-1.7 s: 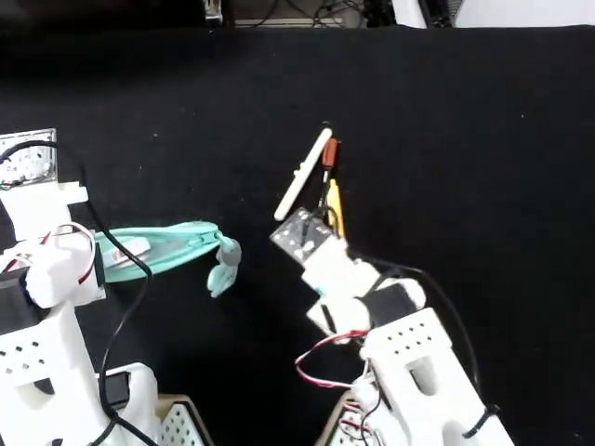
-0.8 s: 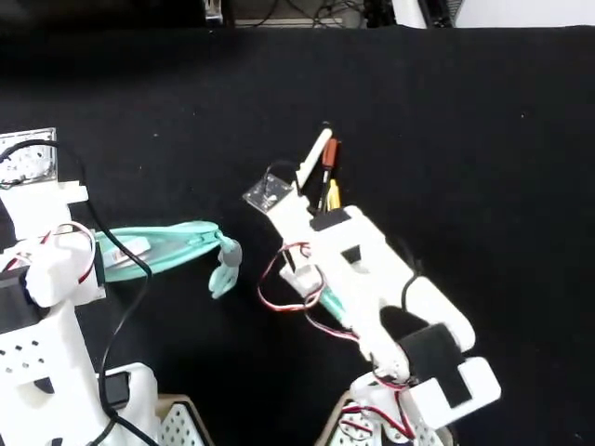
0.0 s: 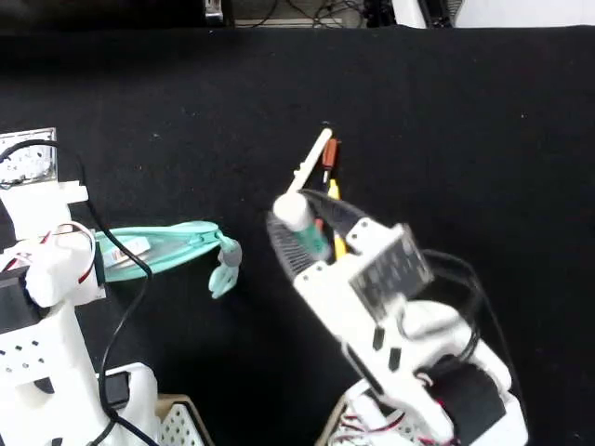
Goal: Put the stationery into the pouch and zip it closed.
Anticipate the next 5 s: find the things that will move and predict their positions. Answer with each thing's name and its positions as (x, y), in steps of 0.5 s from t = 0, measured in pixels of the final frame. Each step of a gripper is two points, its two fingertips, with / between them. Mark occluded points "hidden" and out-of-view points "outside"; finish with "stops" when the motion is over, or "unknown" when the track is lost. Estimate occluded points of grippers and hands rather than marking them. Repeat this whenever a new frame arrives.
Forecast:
green and white glue stick: (303, 227) (201, 237) (152, 242) (144, 246) stops
yellow pen: (338, 238) (338, 238) (338, 238) hidden (338, 238) (338, 238) (337, 238) hidden hidden hidden (382, 277)
black marker with red caps: (324, 190) (324, 190) (324, 190) (324, 190) (324, 190) (324, 190) (324, 190) (321, 189) (317, 188) (312, 188) (311, 188)
right gripper: (271, 215)/(302, 190) (174, 237)/(195, 207) (127, 247)/(142, 215) (186, 223)/(220, 183) (293, 222)/(338, 198) (331, 227)/(366, 219) (326, 223)/(347, 217) (331, 227)/(345, 221) (340, 233)/(352, 226) (349, 239)/(359, 232) (354, 241)/(364, 234)

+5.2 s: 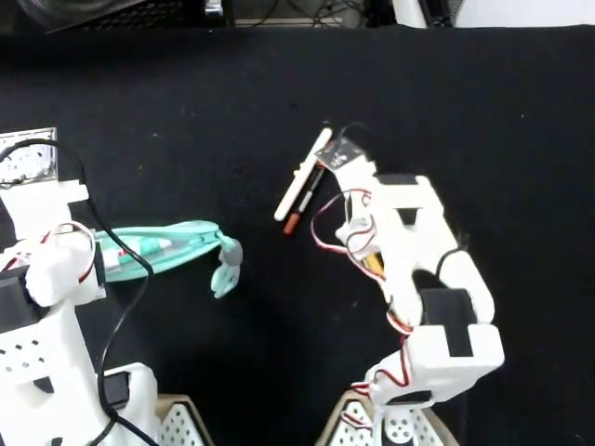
yellow pen: (383, 277) (396, 284) (341, 207) (247, 218) (186, 228) (203, 238) (196, 266) (162, 261) (151, 252) stops
right gripper: (354, 242)/(364, 235) (354, 241)/(365, 233) (316, 190)/(336, 175) (234, 218)/(251, 198) (181, 238)/(196, 215) (198, 248)/(213, 224) (187, 280)/(201, 255) (181, 272)/(202, 240) (256, 217)/(310, 171) (304, 181)/(352, 183) (288, 178)/(329, 185)

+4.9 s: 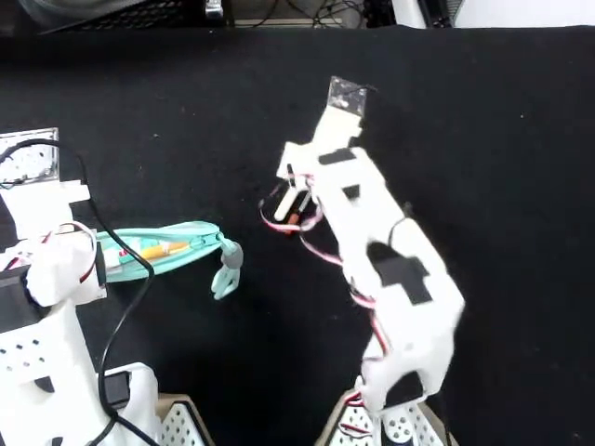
white pen: (303, 175) (311, 175) (363, 186) (409, 225) hidden hidden hidden hidden (280, 220) (163, 240) (152, 243)
black marker with red caps: (311, 188) (318, 193) (344, 175) (352, 168) stops
right gripper: (284, 181)/(330, 189) (305, 167)/(325, 170) (348, 175)/(363, 166) (399, 226)/(409, 216) (396, 238)/(409, 224) (386, 235)/(400, 221) (383, 226)/(394, 216) (331, 212)/(348, 197) (256, 216)/(275, 195) (149, 244)/(159, 217) (223, 225)/(245, 203)

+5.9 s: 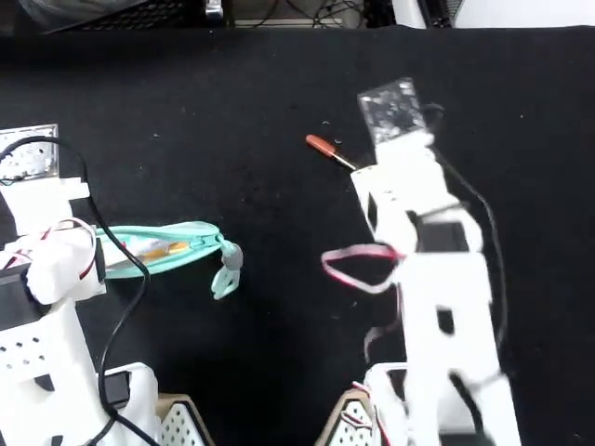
black marker with red caps: (354, 167) (354, 167) (348, 171) (356, 219) (352, 249) (343, 247) (340, 240) (332, 218) (300, 198) (214, 236) (195, 242)
right gripper: (358, 190)/(400, 177) (351, 189)/(377, 167) (351, 181)/(361, 173) (354, 226)/(365, 218) (342, 244)/(352, 237) (319, 230)/(335, 217) (313, 218)/(329, 206) (308, 201)/(324, 188) (277, 191)/(298, 171) (197, 239)/(216, 207) (195, 252)/(220, 204)

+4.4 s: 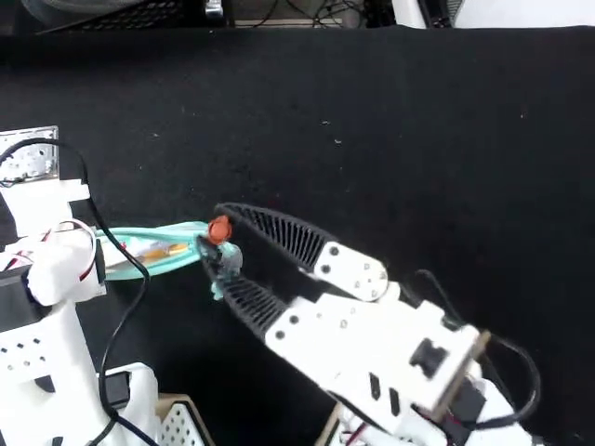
black marker with red caps: (218, 234) (199, 241) (180, 248) (169, 252) (164, 253) (156, 254) stops
right gripper: (198, 237)/(216, 207) (195, 249)/(220, 205) (192, 262)/(224, 202) (191, 251)/(227, 189) (185, 229)/(218, 179) (169, 244)/(198, 194) (156, 256)/(183, 206) (153, 262)/(181, 215) (158, 263)/(186, 221) (163, 265)/(191, 228) (208, 290)/(234, 243)

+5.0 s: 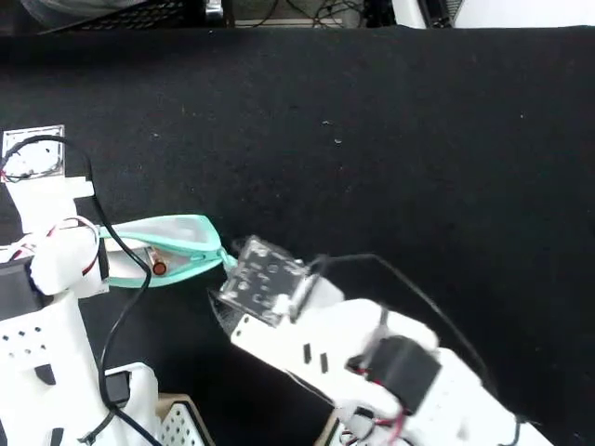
mint green zipper pouch: (156, 251) (155, 249) (153, 246) (151, 234) (149, 205) (146, 197) (142, 188) (159, 197) (177, 209) (185, 213) (196, 216)
yellow pen: hidden hidden (154, 247) (154, 246) hidden hidden (144, 207) hidden hidden hidden hidden
black marker with red caps: (154, 258) (154, 256) (154, 251) (154, 239) (154, 210) (155, 208) (156, 206) hidden hidden hidden hidden
left gripper: (101, 255)/(99, 247) (101, 254)/(98, 247) (100, 253)/(97, 245) (98, 233)/(94, 226) (93, 189)/(88, 184) (78, 160)/(46, 159) (63, 131)/(4, 135) (109, 182)/(44, 193) (138, 188)/(77, 197) (161, 218)/(99, 222) (167, 207)/(104, 213)
right gripper: (208, 290)/(234, 243) (213, 277)/(241, 235) (221, 256)/(241, 219) (222, 237)/(230, 217) (209, 196)/(214, 177) (199, 179)/(207, 160) (190, 162)/(201, 142) (182, 185)/(192, 167) (173, 207)/(183, 190) (179, 206)/(191, 188) (191, 204)/(202, 188)

